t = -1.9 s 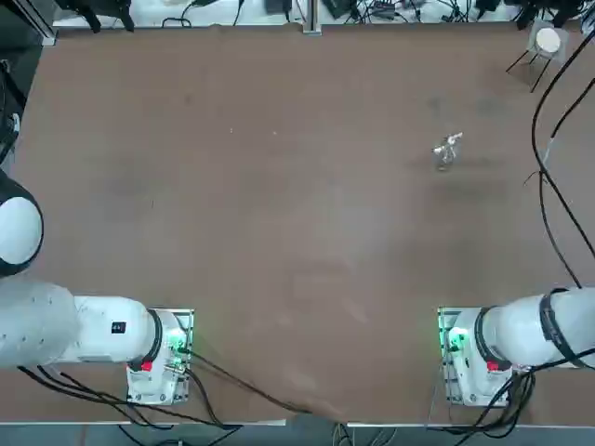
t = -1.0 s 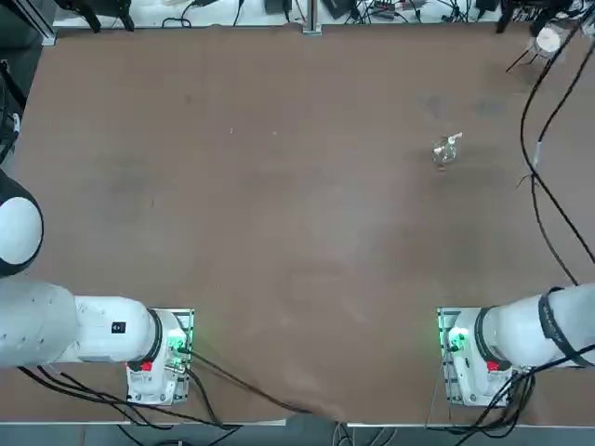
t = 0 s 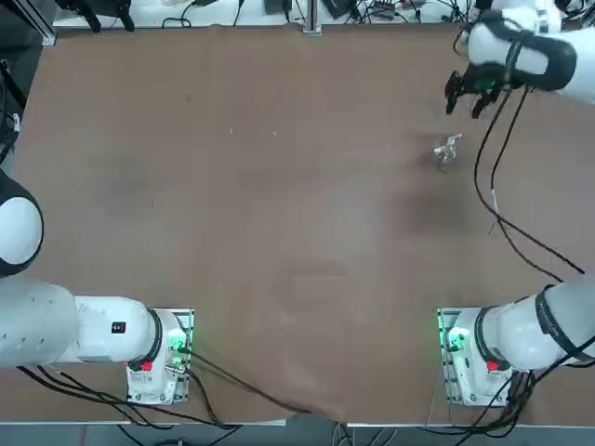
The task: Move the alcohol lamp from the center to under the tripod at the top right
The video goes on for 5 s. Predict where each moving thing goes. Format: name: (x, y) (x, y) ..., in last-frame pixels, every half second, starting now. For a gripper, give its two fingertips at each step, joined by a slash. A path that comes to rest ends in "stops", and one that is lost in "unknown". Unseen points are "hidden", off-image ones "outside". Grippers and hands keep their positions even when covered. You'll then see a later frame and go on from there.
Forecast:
glass alcohol lamp: (446, 152) (446, 152) (446, 152) (446, 152) (447, 152) (459, 142) (483, 122) (506, 102) (518, 91) stops
right gripper: (449, 113)/(475, 117) (440, 134)/(465, 139) (439, 141)/(462, 146) (439, 144)/(460, 148) (441, 146)/(456, 150) (455, 137)/(466, 140) (480, 117)/(490, 122) (505, 97)/(515, 104) (517, 86)/(527, 94) (517, 82)/(526, 91) (515, 79)/(528, 91)

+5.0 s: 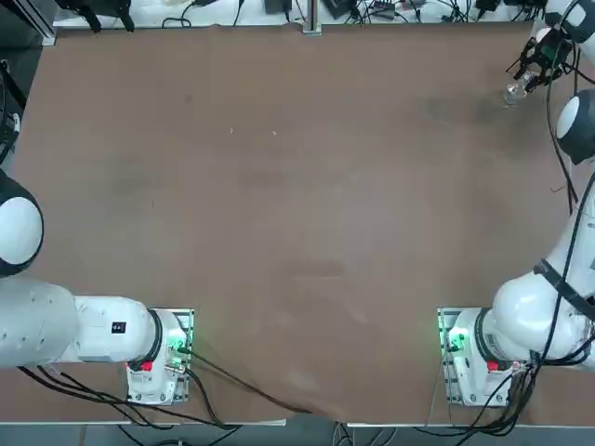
right gripper: (515, 79)/(528, 91) (511, 45)/(531, 61) (505, 20)/(531, 36) (497, 6)/(529, 16) (499, 6)/(533, 14) (500, 22)/(534, 26) (496, 59)/(525, 62) (496, 96)/(519, 98) (502, 117)/(512, 118) (512, 117)/(519, 119) (511, 106)/(518, 109)

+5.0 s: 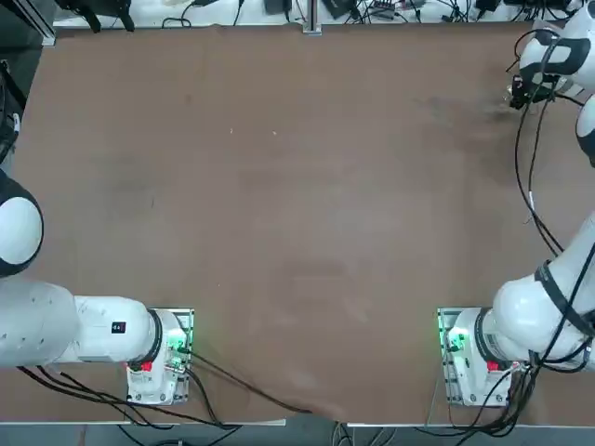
glass alcohol lamp: (518, 89) (518, 89) (518, 88) (520, 83) hidden hidden hidden hidden (529, 66) stops
right gripper: (511, 106)/(518, 109) (509, 108)/(515, 111) (509, 105)/(515, 109) (509, 100)/(515, 104) (509, 94)/(515, 98) (511, 86)/(517, 90) (513, 82)/(519, 86) (510, 79)/(517, 84) (498, 73)/(509, 80) (494, 50)/(515, 62) (501, 28)/(531, 37)

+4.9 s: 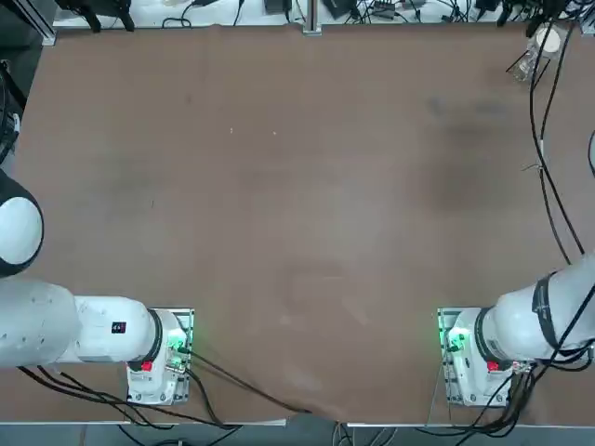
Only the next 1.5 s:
right gripper: (499, 26)/(529, 36) (505, 33)/(537, 38) (510, 40)/(545, 41) (513, 44)/(549, 42)

